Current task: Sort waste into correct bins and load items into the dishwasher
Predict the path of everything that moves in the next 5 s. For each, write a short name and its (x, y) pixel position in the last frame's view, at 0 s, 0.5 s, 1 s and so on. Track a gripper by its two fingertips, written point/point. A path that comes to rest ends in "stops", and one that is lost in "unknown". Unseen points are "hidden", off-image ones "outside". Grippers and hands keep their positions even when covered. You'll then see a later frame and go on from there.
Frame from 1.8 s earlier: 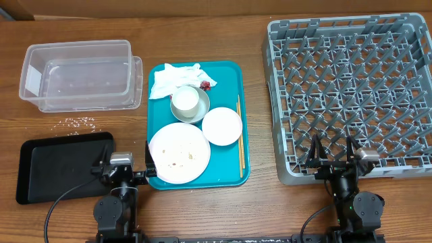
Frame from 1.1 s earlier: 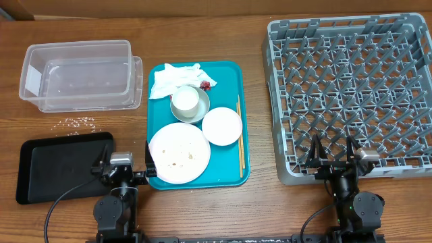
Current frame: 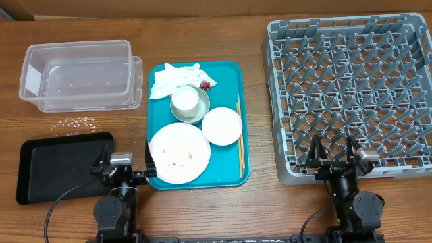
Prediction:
robot's right gripper: (312, 136)/(347, 136) (312, 136)/(347, 136) (312, 136)/(347, 136) (312, 136)/(347, 136) (310, 136)/(344, 136) (320, 129)/(340, 133) (332, 131)/(331, 127) (315, 100)/(329, 104) (217, 104)/(251, 101) (191, 133)/(222, 123) (180, 130)/(210, 120)

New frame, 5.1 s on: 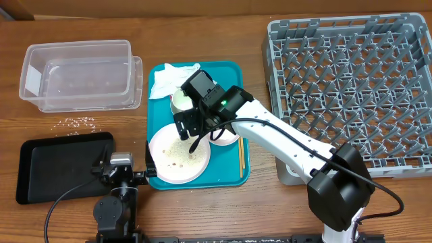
small pale pink bowl: (222, 126) (222, 126) (222, 126) (223, 126) (225, 122) (302, 64) (310, 51) (319, 51) (328, 58) (332, 71) (336, 76)
robot's right gripper: (179, 131)/(208, 121) (192, 138)/(210, 131) (200, 133)/(211, 129) (205, 132)/(208, 131) (207, 125)/(207, 125) (288, 56)/(288, 56) (314, 35)/(315, 35) (321, 44)/(321, 44) (334, 44)/(334, 50) (365, 39)/(370, 53) (330, 53)/(340, 60)

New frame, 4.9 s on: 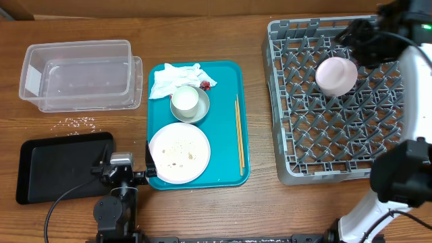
white cup: (186, 101) (186, 101) (186, 101) (186, 101) (186, 101) hidden hidden hidden (308, 36) (322, 33) (337, 71)
robot's right gripper: (332, 43)/(348, 55) (335, 74)/(335, 74) (356, 74)/(356, 74) (252, 51)/(275, 56) (173, 90)/(194, 83) (170, 102)/(186, 97) (173, 107)/(181, 104) (178, 101)/(179, 101) (260, 38)/(260, 38) (325, 19)/(326, 19) (333, 64)/(333, 64)

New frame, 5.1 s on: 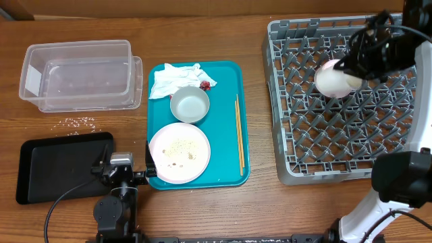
white cup: (340, 80) (334, 100) (325, 102) (326, 105) (331, 107) (334, 115) (334, 116) (337, 119) stops
robot's right gripper: (333, 70)/(333, 70) (340, 91)/(340, 91) (333, 94)/(333, 95) (334, 99)/(334, 99) (351, 101)/(353, 105) (346, 94)/(352, 99) (325, 102)/(326, 102) (338, 111)/(338, 111) (345, 105)/(345, 105) (227, 62)/(247, 62) (169, 104)/(184, 99)

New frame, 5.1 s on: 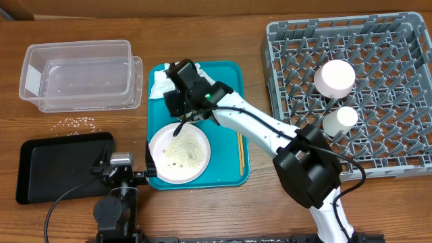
grey bowl: (190, 105) (190, 105) (192, 104) (192, 106) hidden hidden (333, 32) (306, 34) (321, 36) (329, 43) (328, 44)
robot's right gripper: (168, 104)/(183, 99) (171, 115)/(181, 109) (176, 114)/(180, 111) (175, 119)/(178, 117) (179, 110)/(180, 110) (292, 32)/(292, 32) (327, 12)/(327, 12) (308, 24)/(308, 24) (330, 22)/(331, 25) (365, 15)/(371, 25) (321, 22)/(324, 24)

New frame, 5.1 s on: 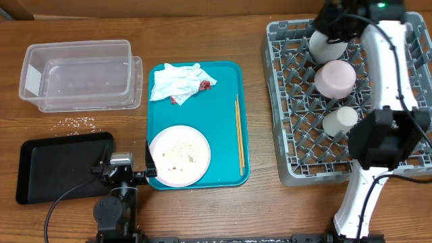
wooden chopstick: (238, 138) (238, 138) (238, 138) (238, 138) (238, 138) (238, 138) (238, 138) (238, 138) (238, 138) (236, 138) (240, 128)
robot's right gripper: (312, 27)/(315, 29) (342, 45)/(343, 46) (349, 33)/(353, 36) (332, 38)/(336, 40) (348, 47)/(349, 48) (277, 21)/(304, 27) (235, 102)/(251, 101) (227, 125)/(236, 123) (231, 131)/(240, 129) (232, 130)/(237, 129) (238, 113)/(238, 113)

